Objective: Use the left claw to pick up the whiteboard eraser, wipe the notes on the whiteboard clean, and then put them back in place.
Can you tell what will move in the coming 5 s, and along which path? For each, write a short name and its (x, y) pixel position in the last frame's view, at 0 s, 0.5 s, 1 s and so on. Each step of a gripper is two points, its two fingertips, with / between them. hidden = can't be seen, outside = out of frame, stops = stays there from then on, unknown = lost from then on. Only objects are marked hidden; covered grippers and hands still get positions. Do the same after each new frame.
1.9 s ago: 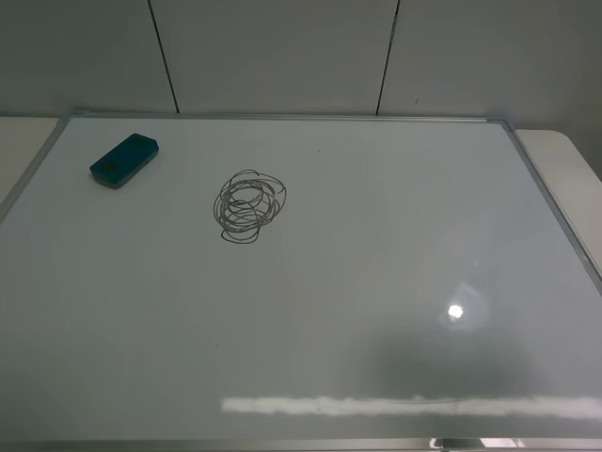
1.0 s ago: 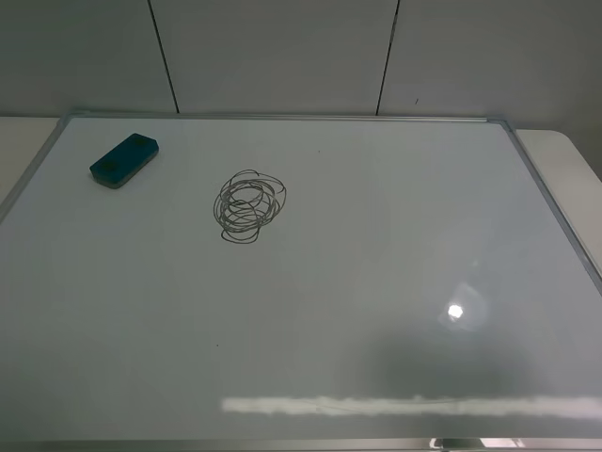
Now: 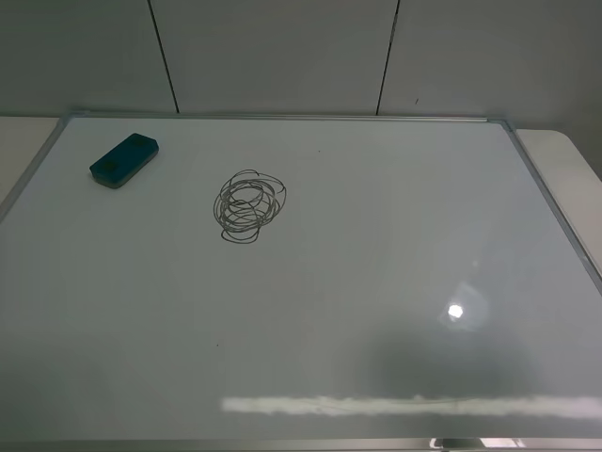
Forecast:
blue whiteboard eraser: (124, 160) (124, 160) (124, 160) (124, 160) (124, 160) (124, 160) (125, 160) (125, 160) (135, 137) (177, 120) (250, 164)
black robot gripper: outside (97, 150)/(75, 133) (104, 154)/(81, 136) (118, 160)/(92, 142) (132, 167)/(102, 148) (138, 170)/(108, 151) (136, 169)/(111, 152) (135, 169)/(113, 153) (145, 147)/(123, 130) (187, 131)/(166, 111) (256, 178)/(242, 154)

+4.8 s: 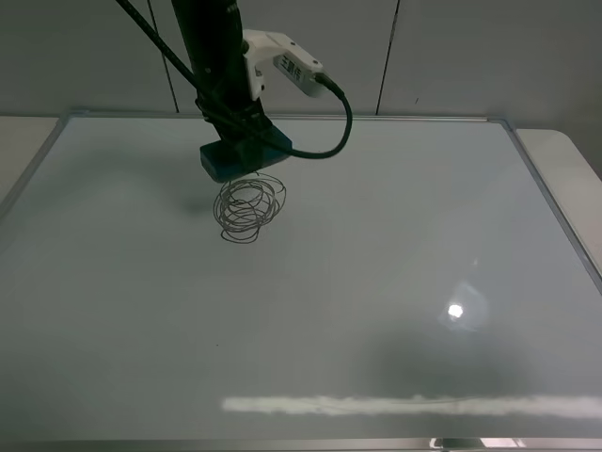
blue whiteboard eraser: (246, 153) (258, 186) (270, 219) (251, 218) (213, 194) (219, 195) (255, 211) (255, 210) (188, 175) (234, 189) (282, 201)
black robot gripper: (253, 166)/(238, 143) (264, 203)/(249, 177) (274, 241)/(261, 211) (256, 239)/(242, 209) (218, 211)/(202, 185) (225, 211)/(208, 185) (260, 230)/(244, 202) (261, 228)/(243, 201) (198, 189)/(177, 169) (244, 204)/(223, 182) (291, 216)/(271, 192)

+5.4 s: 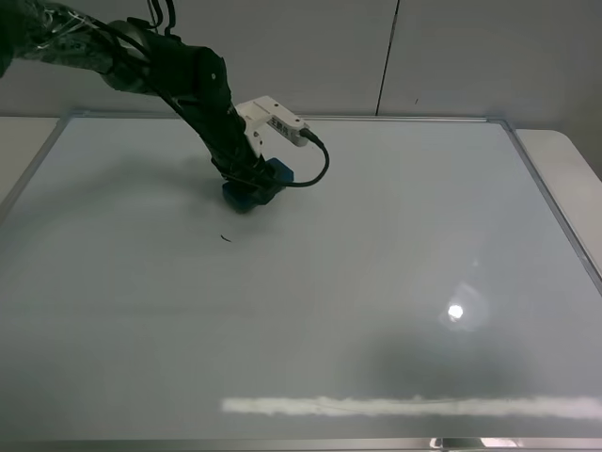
blue whiteboard eraser: (258, 185) (198, 166) (195, 186) (217, 223) (249, 248) (169, 228) (104, 222) (78, 231) (82, 238) (83, 242) (83, 246)
black robot gripper: (268, 200)/(247, 176) (209, 178)/(188, 159) (209, 199)/(184, 178) (237, 239)/(206, 215) (267, 271)/(236, 239) (188, 244)/(154, 221) (125, 233)/(89, 215) (102, 240)/(64, 223) (106, 247)/(68, 230) (113, 246)/(70, 230) (120, 239)/(71, 225)

